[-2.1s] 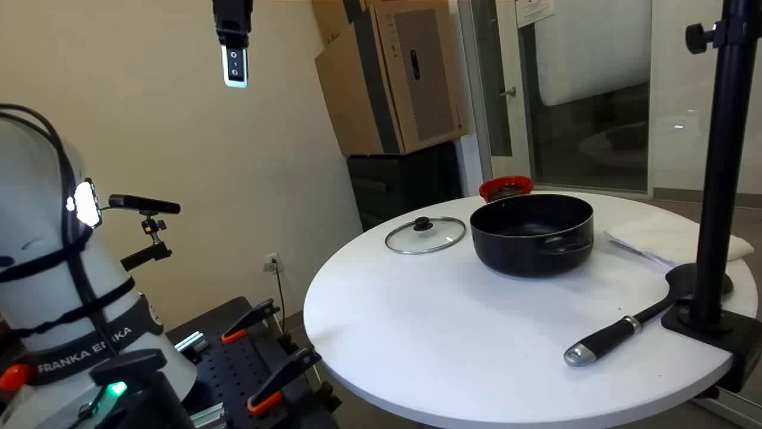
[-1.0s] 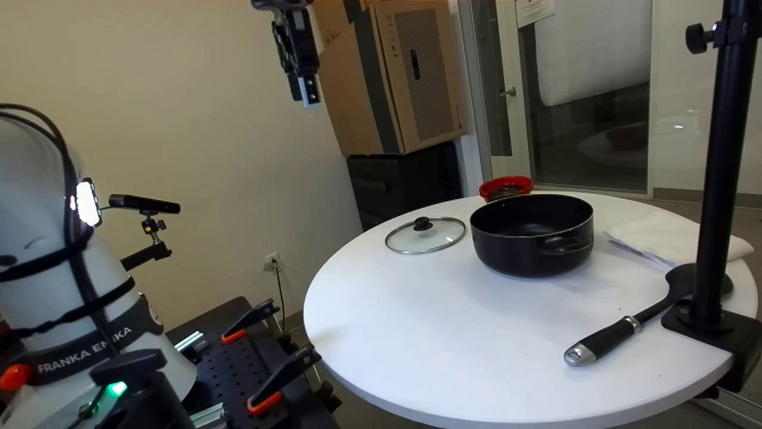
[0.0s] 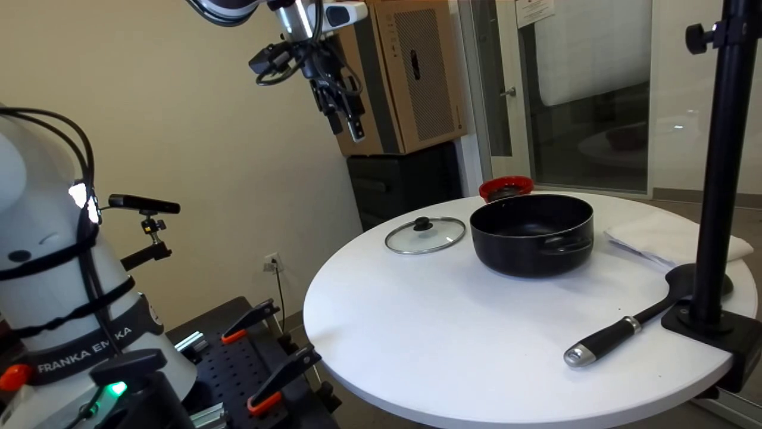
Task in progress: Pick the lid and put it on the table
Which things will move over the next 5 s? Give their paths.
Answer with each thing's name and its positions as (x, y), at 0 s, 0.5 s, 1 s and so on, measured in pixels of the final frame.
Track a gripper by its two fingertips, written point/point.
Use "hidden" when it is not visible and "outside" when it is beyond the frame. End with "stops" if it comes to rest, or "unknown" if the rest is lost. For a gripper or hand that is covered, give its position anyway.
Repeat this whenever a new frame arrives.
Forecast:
gripper: (362, 140)/(341, 134) (371, 140)/(351, 132) (417, 139)/(396, 131) (440, 164)/(420, 159) (426, 189)/(407, 183) (421, 206)/(403, 199) (412, 212)/(393, 205) (413, 210)/(392, 203) (424, 208)/(402, 203) (427, 211)/(405, 206) (432, 214)/(410, 208)

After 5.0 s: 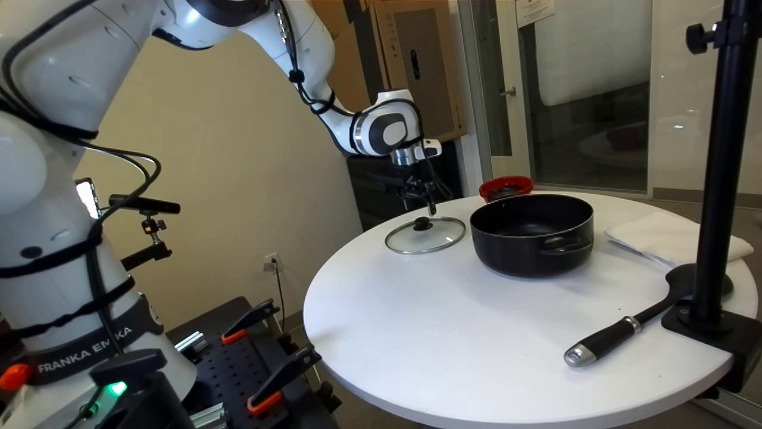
glass lid with black knob: (425, 235) (425, 235) (425, 235) (427, 234) (429, 233) (428, 225) (425, 214) (425, 194) (432, 164) (453, 138) (493, 133)
gripper: (432, 214)/(410, 208) (430, 231)/(409, 224) (427, 229)/(406, 223) (428, 225)/(408, 219) (432, 224)/(420, 221) (434, 223)/(422, 220) (429, 210)/(418, 208) (429, 188)/(418, 187) (433, 147)/(422, 146) (457, 126)/(445, 126) (495, 121)/(483, 120)

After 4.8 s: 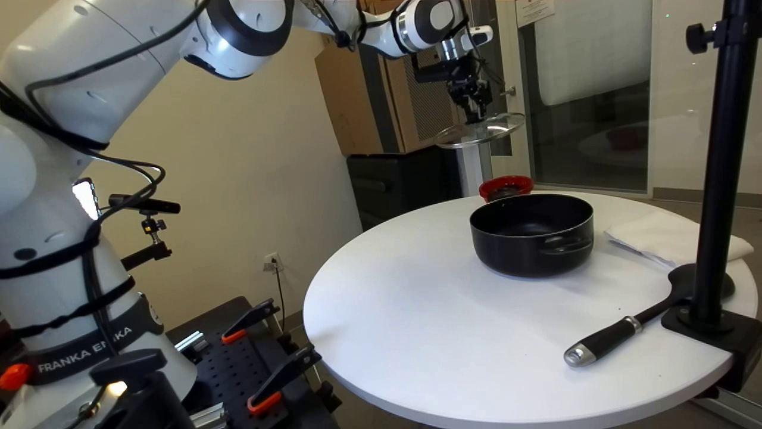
glass lid with black knob: (480, 130) (512, 137) (515, 152) (516, 168) (518, 181) (521, 187) (524, 193) (528, 200) (533, 207) (536, 211) (530, 212)
gripper: (482, 119)/(469, 119) (514, 125)/(501, 124) (540, 137)/(528, 135) (524, 160)/(513, 157) (520, 171)/(510, 167) (523, 185)/(515, 180) (522, 185)/(514, 179) (529, 186)/(521, 181) (534, 199)/(526, 193) (537, 200)/(528, 194) (530, 201)/(523, 194)

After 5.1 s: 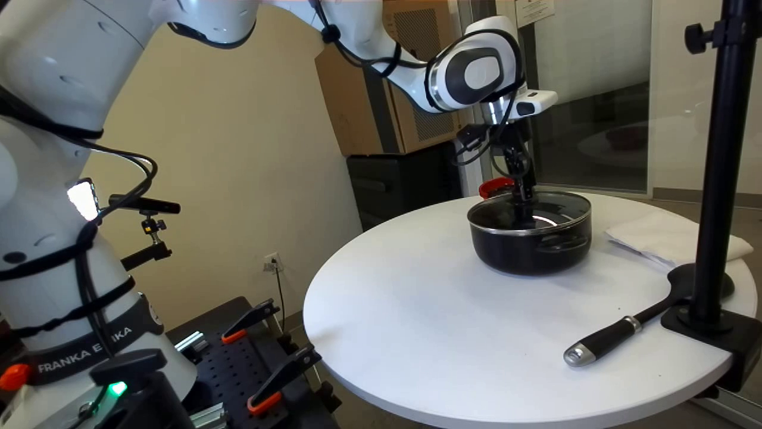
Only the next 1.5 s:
gripper: (529, 201)/(523, 194) (527, 202)/(520, 193) (519, 196)/(508, 183) (480, 175)/(466, 166)

